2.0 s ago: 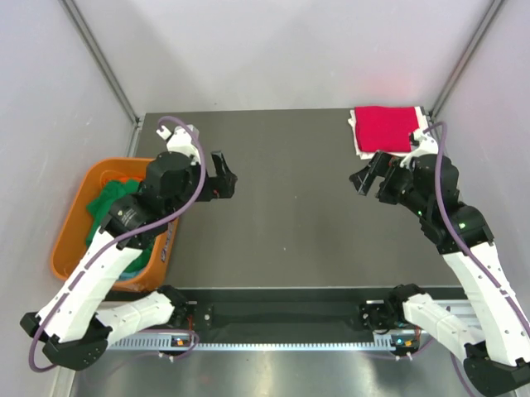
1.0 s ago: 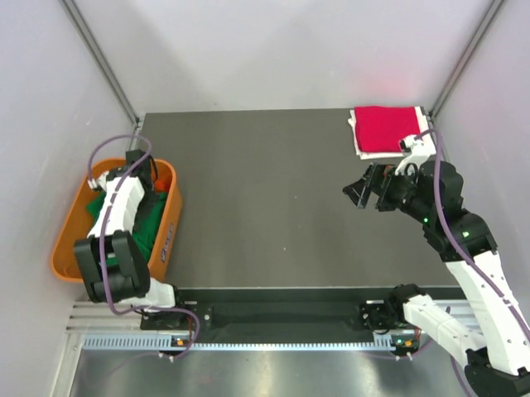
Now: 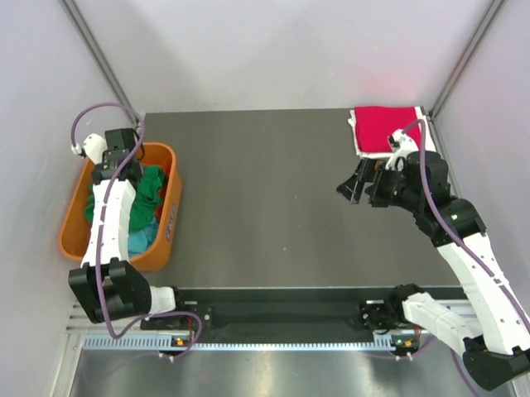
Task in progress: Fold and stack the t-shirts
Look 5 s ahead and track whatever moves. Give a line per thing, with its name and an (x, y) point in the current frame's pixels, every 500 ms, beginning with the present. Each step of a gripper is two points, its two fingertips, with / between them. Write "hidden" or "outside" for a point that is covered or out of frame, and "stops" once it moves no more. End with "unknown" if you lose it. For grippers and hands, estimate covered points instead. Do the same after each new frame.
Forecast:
green t-shirt: (125, 199) (151, 128) (167, 102) (128, 130) (65, 152) (151, 199) (150, 201) (150, 199) (149, 199) (147, 198) (145, 197)
light blue t-shirt: (135, 234) (148, 190) (175, 162) (159, 169) (137, 203) hidden hidden hidden hidden hidden hidden
robot's left gripper: (129, 180)/(130, 180) (143, 102)/(143, 102) (174, 51)/(174, 51) (75, 93)/(76, 92) (70, 99)/(71, 99) (150, 172)/(150, 172) (158, 177)/(170, 174) (166, 182)/(177, 180) (168, 177)/(169, 176) (164, 175)/(166, 175) (160, 168)/(160, 168)
robot's right gripper: (338, 187)/(365, 189) (339, 183)/(366, 186) (345, 182)/(373, 185) (345, 183)/(372, 186) (343, 186)/(370, 190) (340, 194)/(366, 198) stops

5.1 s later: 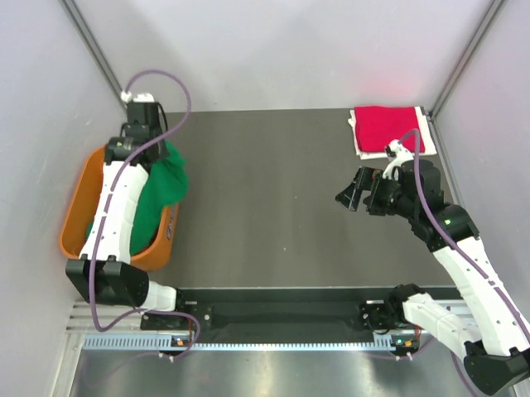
green t-shirt: (144, 197) (147, 139) (275, 147) (283, 213) (283, 213) (283, 213) (293, 195) (307, 205) (303, 220) stops
robot's left gripper: (154, 153)/(154, 153) (137, 53)/(137, 53) (269, 94)/(269, 94) (250, 229)/(264, 226) (238, 224)/(252, 220) (249, 229)/(249, 229) (232, 142)/(232, 142) (223, 201)/(223, 201) (224, 190)/(224, 190) (218, 176)/(229, 174) (230, 223)/(243, 221)
robot's right gripper: (337, 196)/(363, 199) (338, 192)/(364, 195) (343, 189)/(368, 194) (342, 206)/(366, 217) (292, 225)/(312, 228) (289, 231)/(299, 233) (376, 157)/(376, 157) (391, 205)/(391, 205) (377, 195)/(381, 197) (367, 190)/(379, 197) (366, 240)/(377, 249)

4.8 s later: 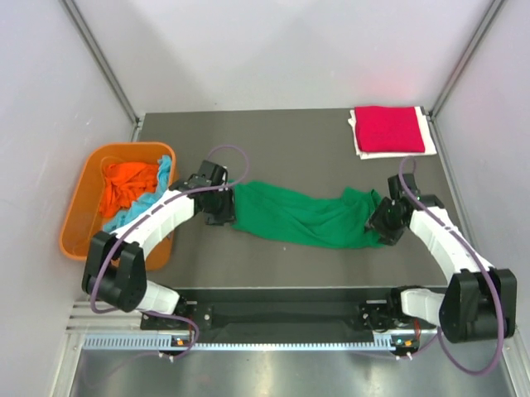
green t-shirt: (301, 218) (301, 218) (300, 208) (323, 219) (323, 220) (323, 220) (323, 220) (323, 220) (323, 220) (324, 219) (340, 193)
robot's left gripper: (224, 224)/(236, 222) (239, 227)/(250, 224) (236, 208)/(236, 208) (227, 195)/(227, 195) (227, 178)/(239, 177) (222, 198)/(235, 197) (224, 206)/(236, 206) (223, 221)/(235, 221) (232, 229)/(243, 230) (240, 228)/(240, 228) (194, 121)/(194, 121)
robot's right gripper: (367, 232)/(378, 240) (372, 242)/(374, 243) (383, 218)/(383, 218) (372, 184)/(372, 184) (359, 197)/(367, 203) (334, 241)/(340, 247) (332, 242)/(337, 248) (339, 243)/(339, 243) (343, 222)/(343, 222) (348, 216)/(348, 216) (454, 97)/(454, 97)

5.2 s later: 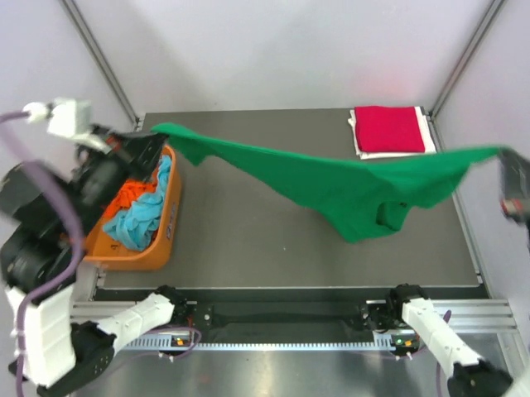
green t-shirt: (346, 183) (344, 231) (336, 154) (356, 118) (339, 174) (313, 227) (299, 210) (297, 204) (319, 139) (353, 167) (337, 198)
robot's left gripper: (170, 128)/(170, 128) (210, 153)/(210, 153) (228, 105)/(228, 105) (198, 109)/(198, 109) (192, 148)/(192, 148) (225, 168)/(225, 168) (210, 158)/(210, 158) (206, 150)/(206, 150) (201, 98)/(201, 98) (170, 108)/(170, 108) (190, 113)/(190, 113)
robot's right gripper: (506, 143)/(506, 143) (482, 109)/(482, 109) (425, 42)/(425, 42) (523, 64)/(523, 64) outside (391, 112)/(391, 112) (335, 109)/(335, 109) (331, 100)/(331, 100) (428, 52)/(428, 52) outside (471, 99)/(471, 99)

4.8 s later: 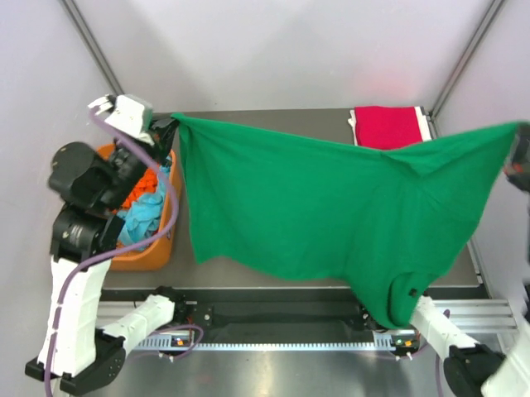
green t-shirt: (344, 211) (321, 171) (360, 183) (344, 245) (296, 236) (296, 207) (296, 208) (296, 210) (296, 215) (296, 218) (296, 221)
robot's left gripper: (180, 113)/(180, 113) (193, 112)/(193, 112) (146, 121)/(146, 121) (174, 127)/(174, 127) (216, 153)/(216, 153) (216, 141)/(216, 141) (212, 148)/(212, 148) (207, 154)/(207, 154) (209, 166)/(209, 166) (204, 173)/(204, 173) (194, 179)/(199, 182)
robot's right gripper: (527, 120)/(527, 120) (456, 79)/(456, 79) outside (516, 105)/(516, 105) (365, 132)/(365, 132) (335, 106)/(335, 106) (345, 118)/(345, 118) (366, 140)/(366, 140) (370, 152)/(370, 152) (380, 173)/(380, 173) (373, 200)/(374, 201)

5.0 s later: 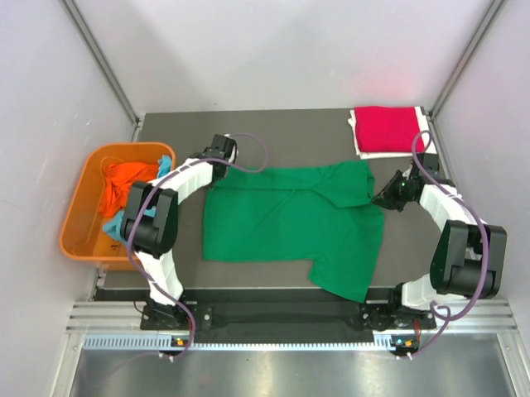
robot's left gripper: (193, 178)/(197, 182) (215, 174)/(223, 177) (236, 207)/(244, 207) (222, 224)/(229, 224) (203, 181)/(214, 177) (212, 163)/(221, 155) (201, 154)/(210, 139) (198, 155)/(206, 144) (214, 156)/(224, 148) (212, 169)/(223, 160) (209, 172)/(217, 165)
robot's right gripper: (373, 201)/(374, 202) (376, 198)/(383, 205) (372, 214)/(379, 220) (388, 221)/(393, 227) (384, 199)/(390, 207) (363, 203)/(367, 211) (361, 208)/(364, 216) (364, 209)/(366, 215) (369, 212)/(369, 212) (370, 210)/(371, 213) (373, 203)/(373, 203)

